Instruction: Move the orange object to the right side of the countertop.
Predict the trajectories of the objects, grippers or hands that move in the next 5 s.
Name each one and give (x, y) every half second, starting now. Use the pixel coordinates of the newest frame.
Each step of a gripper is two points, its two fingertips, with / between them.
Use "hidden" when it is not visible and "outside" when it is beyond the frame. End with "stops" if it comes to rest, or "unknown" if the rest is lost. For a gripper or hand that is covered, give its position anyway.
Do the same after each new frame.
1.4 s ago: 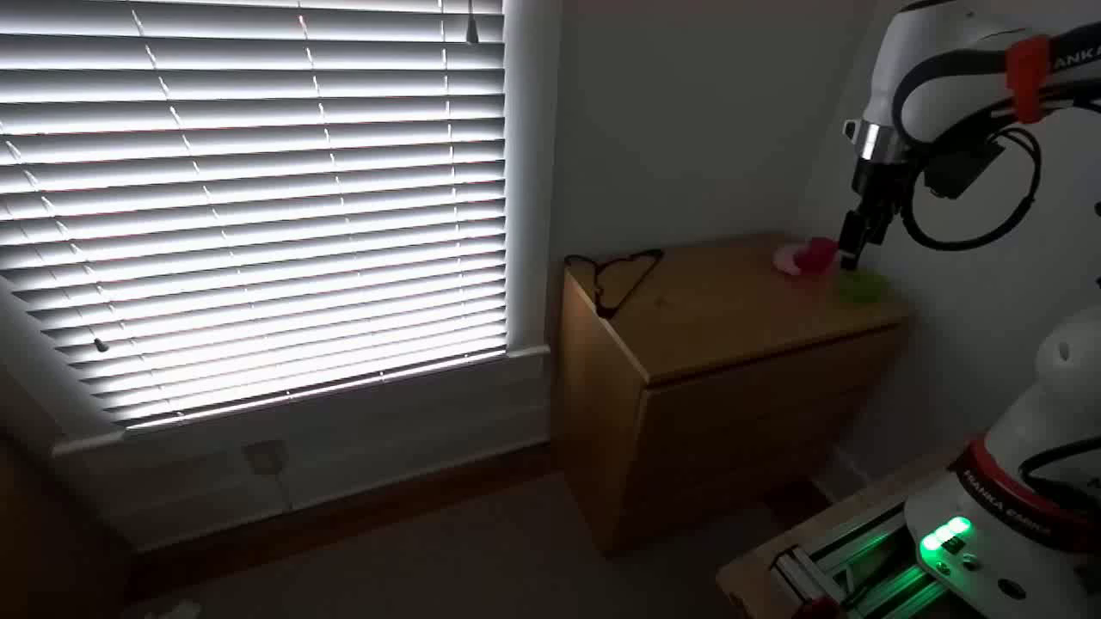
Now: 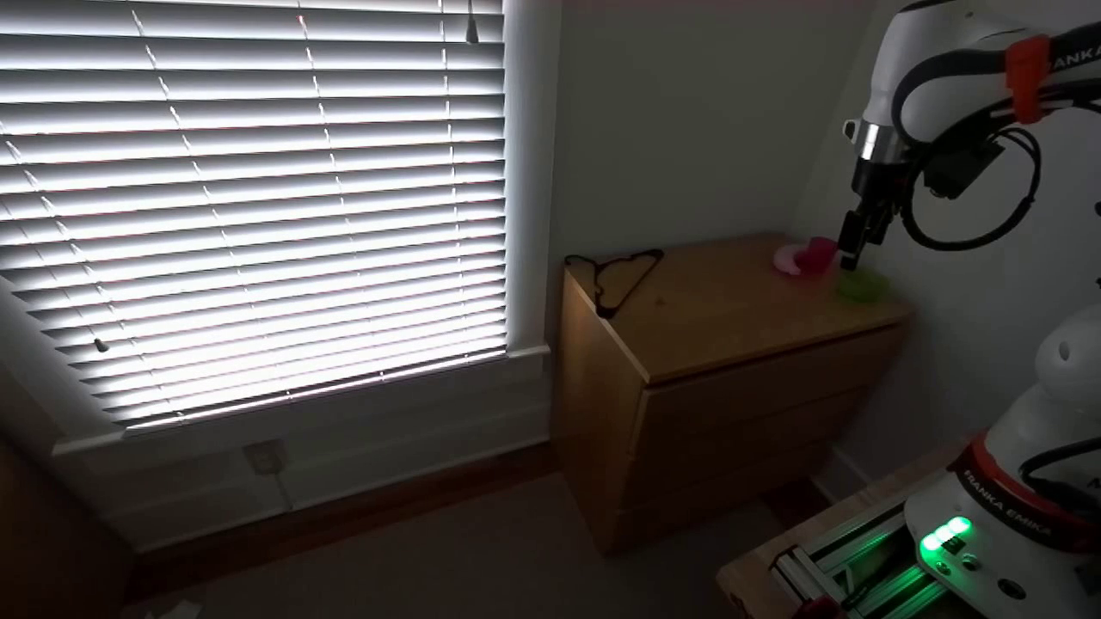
small orange object: (659, 303) (659, 303) (659, 303) (659, 303) (659, 303) (659, 303) (659, 303) (659, 303) (659, 303) (662, 299) (687, 277)
black robot gripper: (848, 268)/(846, 253) (768, 266)/(771, 252) (710, 270)/(715, 256) (676, 284)/(683, 269) (659, 293)/(669, 278) (653, 294)/(664, 279) (645, 299)/(661, 286) (643, 308)/(666, 298) (650, 306)/(664, 301) (657, 300)/(665, 297) (684, 279)/(691, 275)

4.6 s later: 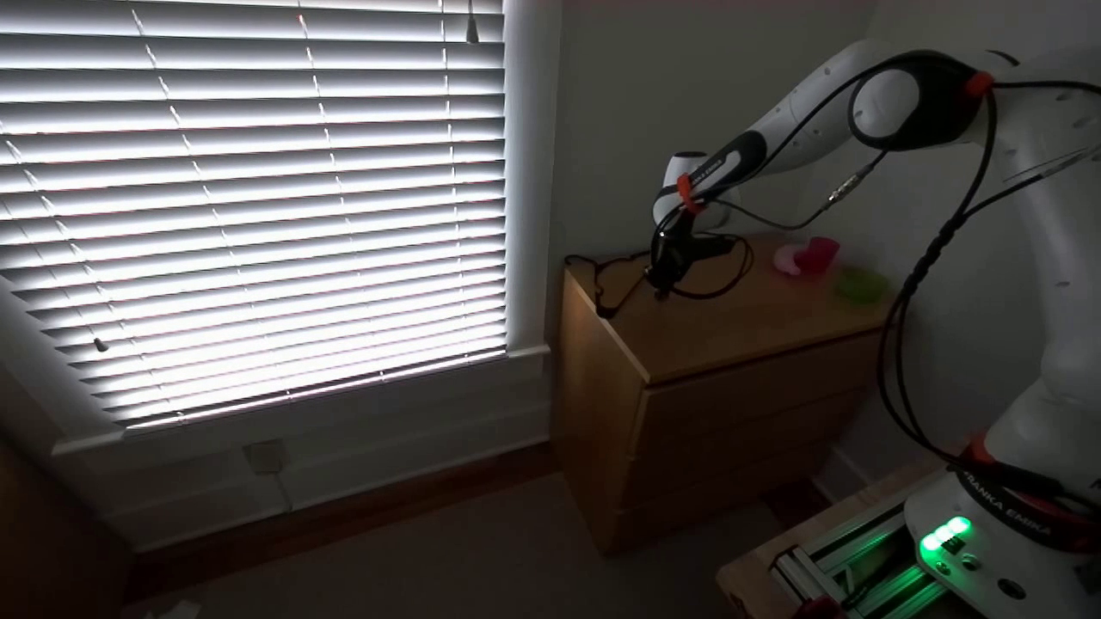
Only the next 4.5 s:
small orange object: (662, 297) (694, 273) (737, 271) (774, 265) hidden hidden hidden hidden (776, 246) (776, 246)
black robot gripper: (659, 299)/(666, 296) (691, 275)/(698, 272) (733, 272)/(740, 269) (772, 264)/(779, 263) (786, 258)/(793, 258) (792, 256)/(799, 256) (790, 247)/(797, 247) (779, 242)/(794, 245) (765, 239)/(799, 245) (762, 234)/(802, 239)

